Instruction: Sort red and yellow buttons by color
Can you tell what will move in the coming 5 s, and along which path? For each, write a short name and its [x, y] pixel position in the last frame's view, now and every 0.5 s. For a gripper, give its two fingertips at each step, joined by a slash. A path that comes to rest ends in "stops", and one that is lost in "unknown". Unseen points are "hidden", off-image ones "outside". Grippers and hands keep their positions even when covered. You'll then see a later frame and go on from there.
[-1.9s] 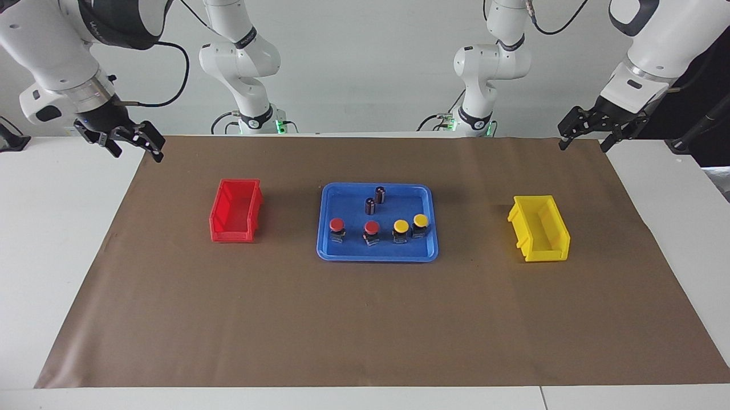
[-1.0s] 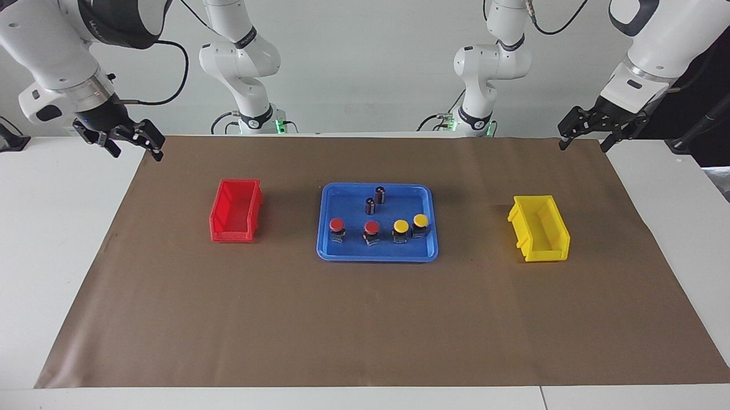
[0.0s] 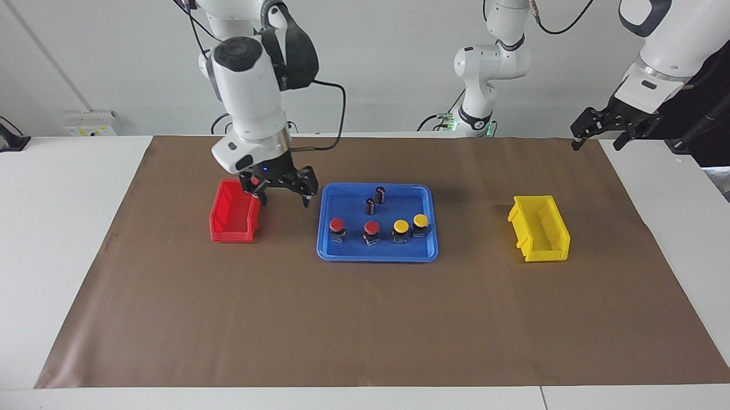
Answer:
red push button: [338, 230] [338, 230] [338, 230] [338, 230] [336, 229] [303, 211] [226, 186] [224, 194] [230, 196] [235, 198] [236, 198]
robot's left gripper: [578, 148]/[617, 147] [578, 148]/[617, 147] [579, 148]/[618, 147] [578, 148]/[617, 147] [577, 149]/[616, 148] [526, 186]/[557, 184] [452, 218]/[479, 215] [422, 222]/[447, 221] [413, 222]/[438, 221] stops
robot's right gripper: [264, 203]/[303, 205] [312, 234]/[347, 234] [319, 234]/[352, 233] [323, 232]/[348, 232] [328, 232]/[342, 231] [307, 216]/[322, 216] [216, 185]/[232, 185] [214, 195]/[229, 194] [222, 200]/[236, 199] [227, 200]/[241, 199] [229, 199]/[243, 198]

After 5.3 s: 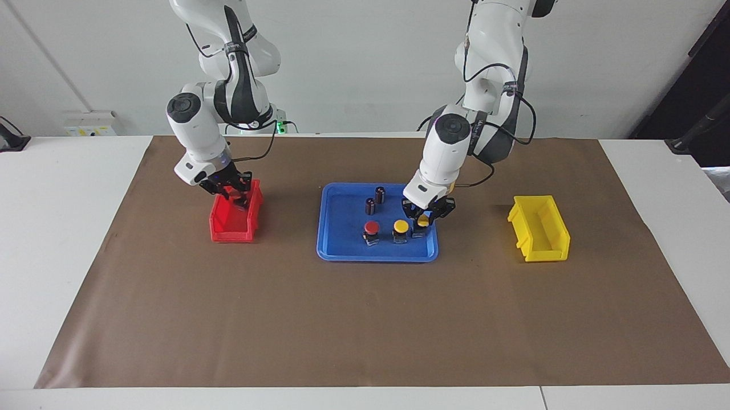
red push button: [372, 232] [372, 232] [372, 232] [372, 232] [372, 232] [372, 232] [372, 232] [370, 233] [331, 229] [276, 222] [226, 216]
yellow push button: [421, 226] [430, 211] [501, 194] [544, 197] [542, 208] [542, 217] [538, 218] stops
robot's left gripper: [415, 224]/[429, 224] [423, 212]/[437, 211] [519, 183]/[533, 182] [547, 197]/[560, 197] [547, 205]/[561, 205] [543, 214]/[556, 214] [537, 216]/[550, 216] [534, 216]/[549, 216] [533, 216]/[556, 216] [518, 218]/[546, 216] [411, 242]/[438, 237]
robot's right gripper: [228, 199]/[244, 197] [226, 197]/[243, 195] [245, 206]/[270, 204] [336, 219]/[364, 219] [353, 227]/[379, 226] [356, 230]/[381, 229] [359, 230]/[382, 229] [363, 232]/[376, 231] [317, 222]/[333, 222] [240, 208]/[255, 208] [217, 213]/[232, 213]

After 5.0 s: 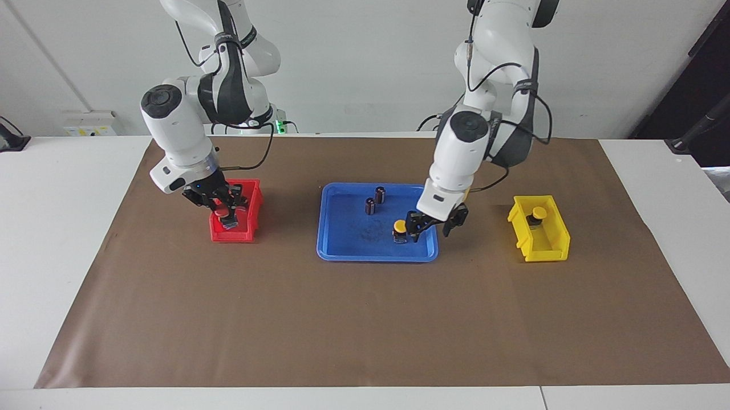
yellow push button: [400, 231] [400, 231] [400, 231] [400, 231] [401, 232] [423, 234] [482, 235] [555, 238] [555, 235] [552, 230] [548, 229]
robot's left gripper: [419, 239]/[447, 234] [386, 247]/[412, 241] [390, 242]/[416, 236] [389, 236]/[415, 230] [388, 233]/[412, 227] [398, 235]/[411, 232] [486, 234]/[500, 231] [554, 235]/[569, 234] [553, 232]/[568, 231] [553, 226]/[567, 224] [546, 230]/[559, 228]
robot's right gripper: [216, 212]/[231, 212] [222, 210]/[236, 210] [225, 209]/[239, 209] [229, 211]/[243, 211] [227, 211]/[244, 210] [220, 205]/[239, 204] [190, 181]/[228, 178] [146, 156]/[187, 156] [126, 152]/[167, 154] stops

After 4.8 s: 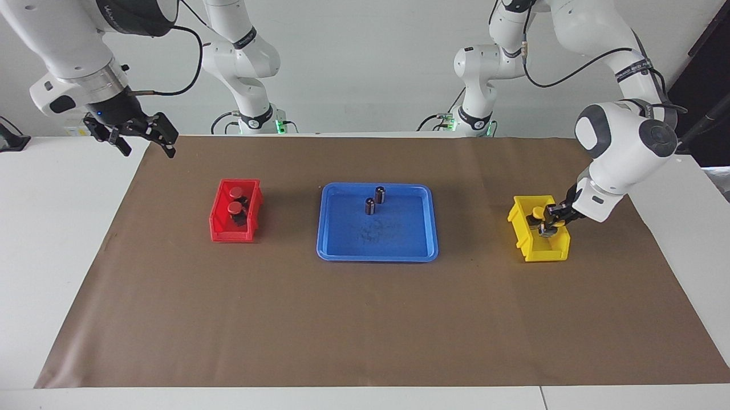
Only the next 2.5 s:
robot's left gripper: [549, 226]/[562, 224] [544, 230]/[557, 228] [537, 232]/[549, 230] [540, 229]/[562, 226] [563, 202]/[597, 199] [576, 155]/[614, 153]

